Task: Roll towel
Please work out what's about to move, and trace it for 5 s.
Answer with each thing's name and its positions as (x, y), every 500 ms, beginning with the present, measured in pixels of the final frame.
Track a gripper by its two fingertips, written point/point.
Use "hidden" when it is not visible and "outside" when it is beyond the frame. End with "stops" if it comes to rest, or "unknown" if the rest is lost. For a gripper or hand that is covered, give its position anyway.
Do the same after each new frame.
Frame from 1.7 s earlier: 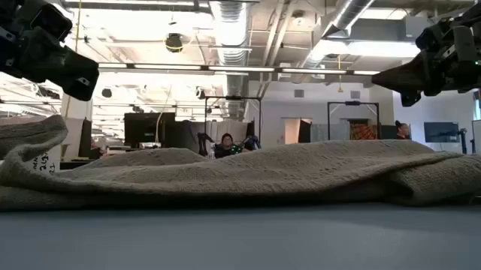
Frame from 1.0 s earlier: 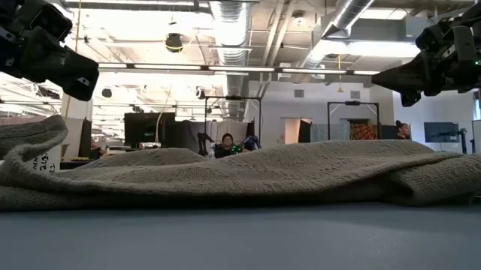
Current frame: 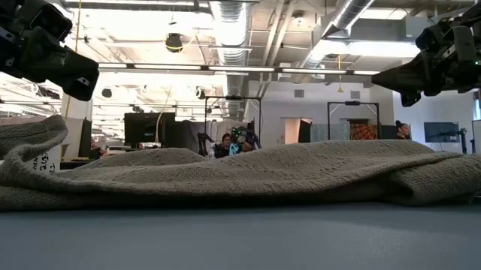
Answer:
left gripper: (98, 65)/(98, 64) (100, 66)/(101, 64) (102, 67)/(103, 64) (104, 65)/(106, 62) (99, 58)/(103, 56) (82, 77)/(92, 76) (89, 84)/(113, 88) (55, 74)/(101, 90) (45, 109)/(88, 116) (29, 156)/(76, 160) (51, 138)/(68, 138)
right gripper: (372, 77)/(372, 81) (372, 77)/(372, 81) (372, 77)/(372, 81) (372, 70)/(372, 74) (371, 39)/(372, 43) (362, 25)/(364, 29) (349, 5)/(354, 8) outside (336, 67)/(359, 55) (350, 77)/(378, 64) (413, 91)/(458, 80)

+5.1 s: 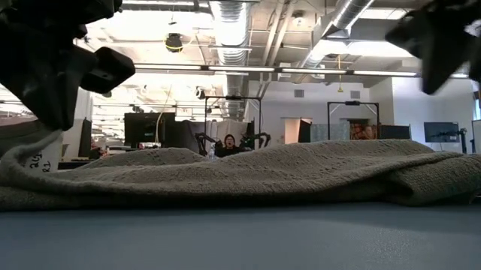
beige woven towel: (244, 175) (244, 175) (243, 175) (243, 175) (243, 176) (243, 177) (238, 176) (213, 165) (189, 154) (174, 148) (174, 146)
left gripper: (57, 131)/(67, 130) (33, 131)/(59, 131) (8, 130)/(51, 133) (0, 136)/(43, 138) (2, 137)/(14, 135) (1, 135)/(7, 132) (1, 124)/(4, 122) (5, 82)/(10, 82) (10, 40)/(17, 41) (15, 15)/(24, 16) (18, 9)/(27, 10)
right gripper: (428, 94)/(476, 83) (436, 103)/(479, 95) (443, 113)/(479, 106) (442, 113)/(479, 110) (445, 114)/(479, 110) (457, 147)/(479, 145) (466, 174)/(479, 172) (468, 172)/(479, 171) (470, 170)/(479, 170) (474, 174)/(479, 173) (473, 173)/(479, 172)

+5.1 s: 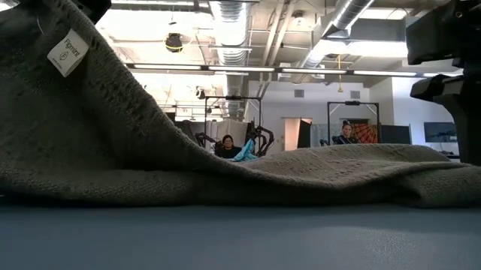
beige woven towel: (174, 146) (171, 140) (259, 103) (236, 110) (222, 120) (215, 145) (211, 163) (212, 169) (213, 171) (213, 171) (218, 171)
left gripper: (19, 8)/(27, 9) (23, 0)/(32, 0) outside outside outside (103, 26)/(107, 25) (111, 62)/(115, 61) (119, 81)/(123, 80) (122, 89)/(126, 87) (123, 92)/(126, 90) (123, 93)/(127, 91)
right gripper: (473, 173)/(479, 172) (467, 165)/(478, 164) outside outside outside (228, 89)/(233, 89) (236, 85)/(243, 83) (217, 53)/(224, 50) (152, 31)/(167, 32) (86, 80)/(123, 93) (97, 138)/(133, 151)

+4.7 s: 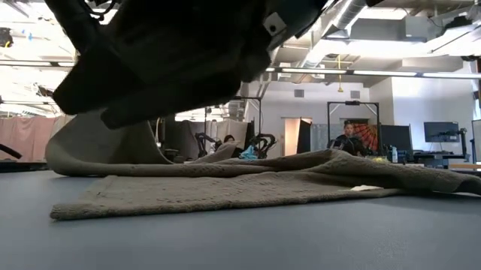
beige woven towel: (213, 172) (222, 171) (243, 163) (310, 120) (328, 89) (250, 75) (277, 72) (280, 92) (284, 112) (284, 135) (279, 162)
left gripper: (123, 92)/(126, 91) (123, 93)/(127, 92) (124, 89)/(128, 87) (128, 64)/(132, 63) outside outside outside outside outside (79, 76)/(83, 74) (97, 111)/(101, 110)
right gripper: (60, 106)/(107, 124) (121, 160)/(150, 169) (170, 202)/(184, 205) outside outside outside outside outside outside outside (466, 130)/(473, 130)

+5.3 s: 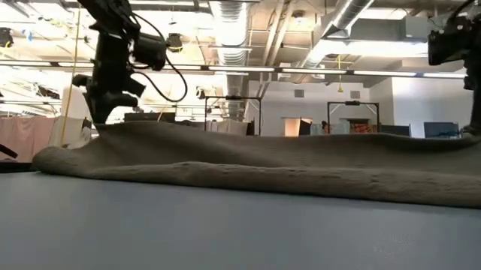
beige woven towel: (274, 161) (284, 174) (284, 173) (275, 179) (278, 181) (282, 184) (297, 197) (302, 198) (318, 207) (308, 208) (302, 210)
left gripper: (98, 129)/(102, 128) (123, 140)/(127, 140) (126, 141)/(131, 140) (134, 140)/(142, 139) (167, 149)/(177, 148) (125, 165)/(131, 164) (141, 164)/(152, 163) (110, 169)/(118, 166) (105, 169)/(114, 167) (123, 157)/(150, 154) (137, 162)/(168, 159)
right gripper: (473, 137)/(479, 137) (479, 140)/(479, 140) (479, 146)/(479, 146) (471, 148)/(473, 149) (424, 143)/(431, 143) (479, 175)/(479, 176) outside outside (275, 170)/(284, 170) (246, 141)/(252, 143) (227, 140)/(233, 141)

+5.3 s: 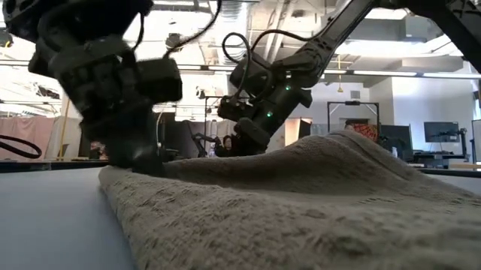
beige woven towel: (302, 210) (262, 204) (223, 199) (209, 199) (154, 197) (124, 195) (132, 195) (135, 187) (135, 187) (138, 186) (140, 185)
left gripper: (141, 180)/(164, 179) (146, 151)/(161, 150) (150, 122)/(158, 121) (106, 174)/(115, 172) (60, 159)/(69, 158) outside outside outside outside outside outside
right gripper: (225, 163)/(232, 164) (246, 162)/(254, 164) (268, 162)/(276, 163) (286, 165)/(293, 167) (292, 173)/(298, 175) (301, 169)/(307, 170) (319, 160)/(324, 161) (318, 160)/(327, 161) (319, 171)/(345, 173) (322, 155)/(341, 157) (325, 139)/(337, 141)

